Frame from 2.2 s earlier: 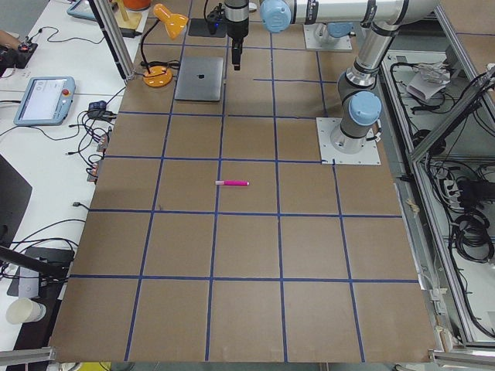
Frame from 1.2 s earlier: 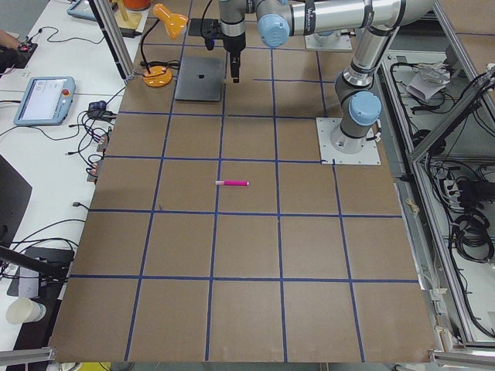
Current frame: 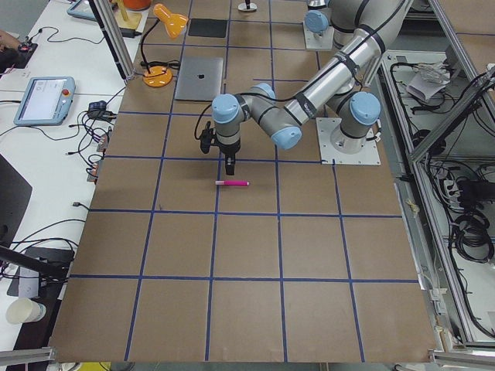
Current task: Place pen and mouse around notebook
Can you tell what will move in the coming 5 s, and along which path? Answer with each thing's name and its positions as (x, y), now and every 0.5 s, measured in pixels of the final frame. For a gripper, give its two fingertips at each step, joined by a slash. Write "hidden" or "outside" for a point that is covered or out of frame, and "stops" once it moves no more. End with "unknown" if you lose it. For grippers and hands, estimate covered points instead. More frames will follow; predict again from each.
pink pen: (232, 183) (232, 183) (232, 183) (231, 181) (231, 179) (228, 171) (222, 155) (221, 133) (223, 109) (224, 86) (231, 75)
white computer mouse: (247, 7) (247, 7) (246, 7) (234, 8) (221, 9) (213, 14) (210, 22) stops
robot's left gripper: (232, 173)/(233, 154) (232, 189)/(233, 170) (230, 192)/(230, 174) (229, 187)/(229, 176) (227, 182)/(228, 179) (225, 178)/(226, 174) (218, 158)/(218, 155) (215, 144)/(213, 141) (216, 116)/(213, 113) (226, 92)/(223, 91) (234, 81)/(231, 80)
robot's right gripper: (249, 10)/(247, 1) (248, 13)/(247, 4) (248, 12)/(247, 6) (244, 4)/outside (226, 4)/outside (210, 22)/(212, 16) (209, 29)/(211, 23) (205, 25)/(208, 16) (203, 13)/(205, 3) outside outside

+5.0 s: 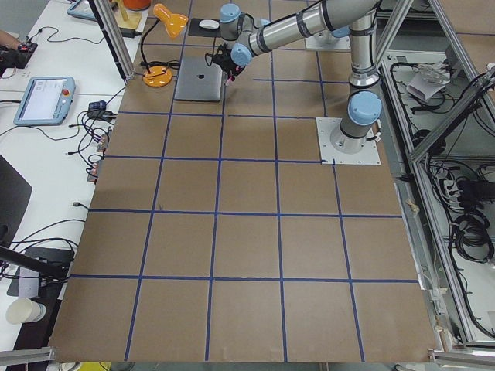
pink pen: (231, 75) (236, 76) (241, 76) (245, 77) stops
robot's left gripper: (233, 81)/(230, 80) (238, 80)/(235, 79) (242, 80)/(239, 79) (247, 81)/(244, 80) (248, 81)/(241, 79) (242, 81)/(229, 73) (226, 82)/(219, 70) (218, 71)/(215, 57) (218, 71)/(217, 56) (221, 75)/(222, 59) (225, 76)/(224, 59)

